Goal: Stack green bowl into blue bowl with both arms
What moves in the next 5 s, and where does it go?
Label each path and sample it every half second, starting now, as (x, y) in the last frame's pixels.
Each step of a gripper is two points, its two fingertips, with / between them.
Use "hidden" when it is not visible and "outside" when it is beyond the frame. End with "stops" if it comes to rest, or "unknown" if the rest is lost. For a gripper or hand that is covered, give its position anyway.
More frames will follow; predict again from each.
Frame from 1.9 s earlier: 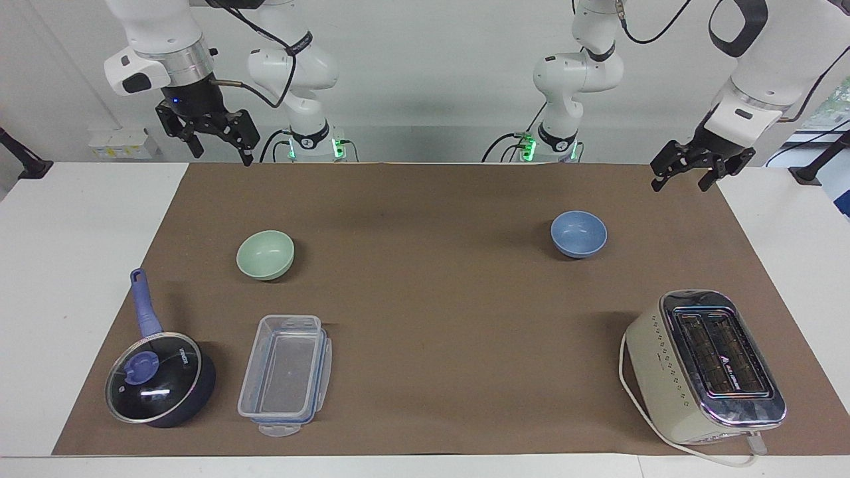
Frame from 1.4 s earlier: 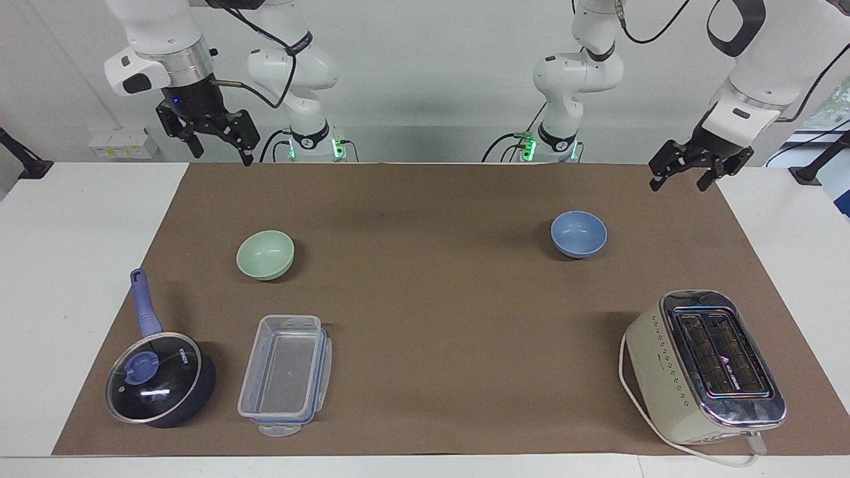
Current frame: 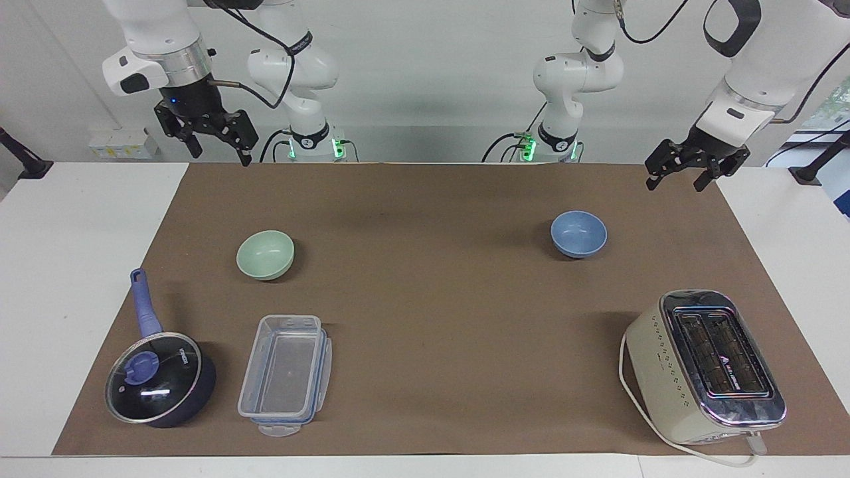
blue bowl: (579, 234) (579, 234) (579, 234) (579, 234) (579, 234) (581, 236) (584, 236) (563, 231) (515, 226) (457, 224) (436, 225)
robot's left gripper: (650, 187)/(695, 188) (645, 189)/(688, 190) (634, 209)/(675, 211) (613, 228)/(650, 230) (593, 242)/(627, 244) (594, 247)/(612, 247) (603, 245)/(605, 245) (593, 240)/(595, 240) (535, 236)/(537, 236) (474, 236)/(476, 236) (454, 235)/(456, 236)

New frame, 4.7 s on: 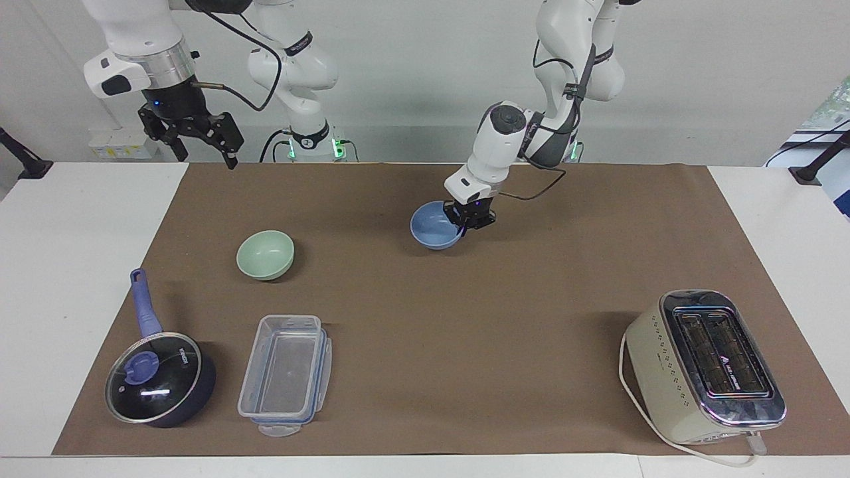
green bowl: (266, 255) (266, 255) (266, 255) (266, 255) (266, 255) (266, 255) (266, 255) (267, 253) (280, 233) (327, 211) (396, 200)
robot's left gripper: (459, 235)/(461, 236) (451, 237)/(461, 239) (470, 236)/(504, 239) (520, 238)/(557, 240) (602, 225)/(644, 228) (629, 196)/(675, 198) (636, 193)/(682, 195) stops
robot's right gripper: (186, 159)/(232, 166) (186, 159)/(232, 167) (182, 179)/(228, 185) (199, 222)/(240, 227) (217, 249)/(254, 252) (219, 256)/(254, 257) (228, 256)/(258, 255) (245, 257)/(248, 257) (248, 237)/(250, 237) (297, 216)/(298, 216) (369, 201)/(371, 201)

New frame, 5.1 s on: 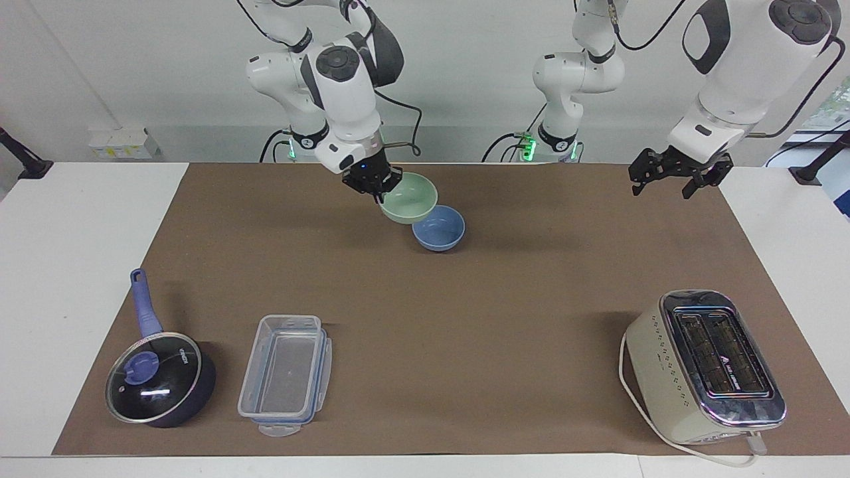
green bowl: (408, 198) (438, 203) (437, 206) (438, 212) (439, 219) stops
robot's right gripper: (379, 201)/(381, 201) (410, 206)/(412, 206) (411, 208)/(412, 208) (412, 215)/(414, 215) (414, 220)/(416, 220) (409, 221)/(423, 220) (383, 213)/(414, 213) (295, 201)/(335, 201) (212, 179)/(259, 184) (190, 160)/(238, 166) (189, 160)/(238, 166)

